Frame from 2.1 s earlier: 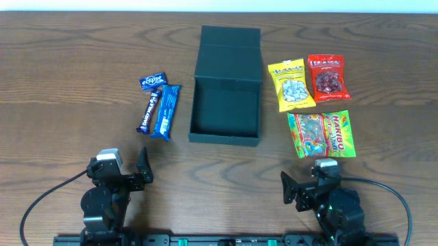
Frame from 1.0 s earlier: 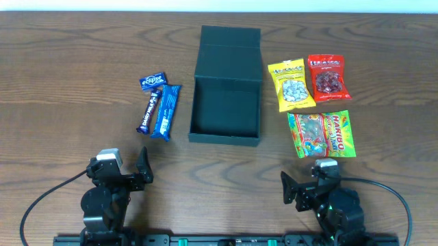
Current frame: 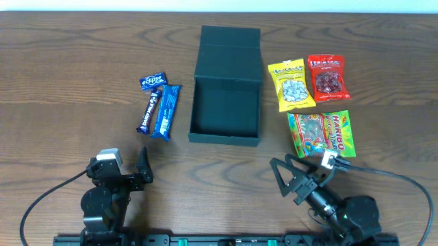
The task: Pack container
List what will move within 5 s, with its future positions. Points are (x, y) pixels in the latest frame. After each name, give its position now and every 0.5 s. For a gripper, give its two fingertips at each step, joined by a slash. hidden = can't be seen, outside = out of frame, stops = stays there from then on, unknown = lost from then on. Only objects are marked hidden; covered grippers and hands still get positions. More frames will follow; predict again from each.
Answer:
green Haribo candy bag: (322, 134) (322, 134) (322, 134) (321, 133) (318, 135) (313, 139) (310, 140) (309, 139) (309, 137) (292, 135) (249, 133)
right gripper: (272, 160)/(289, 155) (293, 135)/(313, 118) (316, 150)/(295, 115) (312, 143)/(292, 115) (311, 143)/(291, 119) (314, 148)/(290, 121) (319, 152)/(292, 118) (314, 148)/(291, 119) (308, 144)/(290, 121) (290, 140)/(277, 121) (252, 134)/(243, 119)

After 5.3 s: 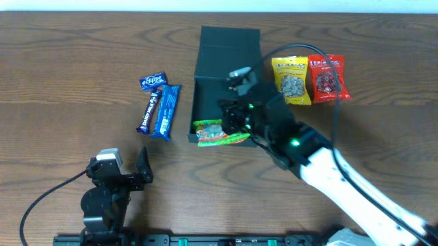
green Haribo candy bag: (223, 132) (222, 130) (222, 130) (220, 124) hidden (218, 112) stops
left gripper: (144, 147)/(93, 159) (144, 147)/(93, 159) (144, 147)/(93, 159) (144, 147)/(93, 159) (144, 147)/(93, 159) (144, 147)/(93, 159) (144, 147)/(93, 159) (144, 147)/(93, 159) (144, 147)/(93, 159) (156, 146)/(104, 152) (168, 143)/(115, 139)
right gripper: (229, 131)/(223, 118) (230, 142)/(226, 122) (231, 164)/(217, 146) (223, 156)/(209, 142) (220, 131)/(210, 120) (204, 145)/(191, 132) (226, 130)/(215, 109) (220, 135)/(211, 119) (230, 128)/(220, 105) (291, 188)/(273, 156) (302, 210)/(283, 178)

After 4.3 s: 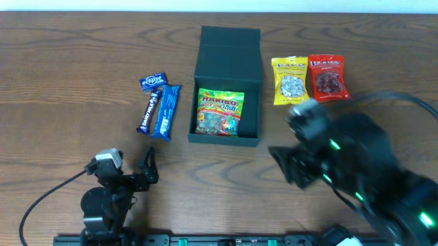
long bright blue snack pack: (166, 113) (166, 113) (166, 113) (166, 113) (166, 113) (166, 113) (167, 112) (177, 107) (219, 100) (250, 114) (250, 112)
left gripper: (152, 147)/(100, 156) (164, 144)/(111, 144) (169, 132)/(116, 128) (171, 115)/(117, 110) (172, 113)/(128, 107) (173, 115)/(143, 111) (173, 116)/(156, 113) (184, 110)/(170, 107) (226, 104)/(212, 100) (258, 119)/(243, 116) (261, 116)/(241, 113)
right gripper: (287, 180)/(270, 148) (299, 202)/(280, 171) (292, 203)/(275, 173) (277, 192)/(262, 164) (262, 178)/(249, 153) (265, 180)/(251, 153) (278, 187)/(264, 155) (310, 200)/(297, 159) (331, 210)/(322, 166) (333, 212)/(326, 168) (332, 212)/(326, 168)

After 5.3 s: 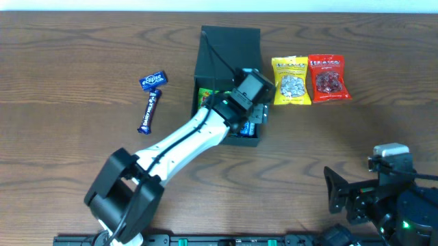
yellow Hacks candy bag: (291, 81) (291, 81) (291, 81) (291, 81) (291, 81) (291, 81) (291, 81) (290, 78) (265, 85) (237, 92) (214, 99)
left gripper: (264, 115)/(237, 109) (257, 99)/(226, 91) (257, 105)/(224, 95) (193, 76)/(152, 68) (179, 55)/(125, 52) (180, 54)/(124, 51) (181, 60)/(124, 54) (180, 61)/(124, 55) (166, 57)/(108, 54) (151, 54)/(91, 54) (138, 51)/(77, 53)
right gripper: (332, 212)/(325, 167) (332, 212)/(325, 167) (332, 212)/(325, 167) (329, 200)/(324, 156) (280, 115)/(282, 87) (287, 95)/(289, 71) (280, 99)/(280, 77) (282, 98)/(282, 80) (263, 100)/(265, 85) (243, 102)/(247, 90) (225, 104)/(231, 94)

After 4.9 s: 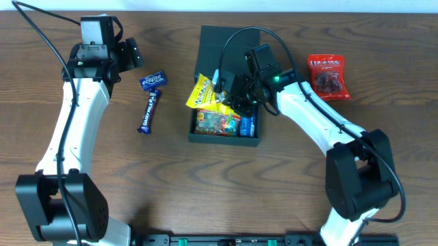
yellow Hacks candy bag: (214, 98) (219, 103) (220, 104) stops
red Hacks candy bag: (328, 78) (328, 78) (328, 78) (328, 78) (328, 78) (329, 76) (327, 78) (241, 66) (223, 93) (219, 101) (220, 101)
right gripper: (226, 105)/(231, 94) (224, 102)/(229, 93) (230, 101)/(228, 90) (235, 100)/(227, 86) (331, 79)/(331, 56) (326, 85)/(327, 66) (324, 83)/(324, 67) (249, 71)/(248, 61) (231, 95)/(227, 88) (230, 104)/(221, 96) (249, 104)/(236, 87)

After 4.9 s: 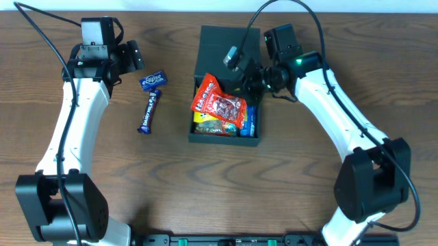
right gripper: (248, 103)/(236, 85) (249, 107)/(237, 94) (246, 102)/(236, 90) (242, 109)/(230, 96) (237, 116)/(223, 103) (241, 111)/(228, 96) (245, 105)/(233, 90) (233, 105)/(221, 88) (237, 111)/(225, 94) (231, 115)/(219, 98) (232, 110)/(218, 92)

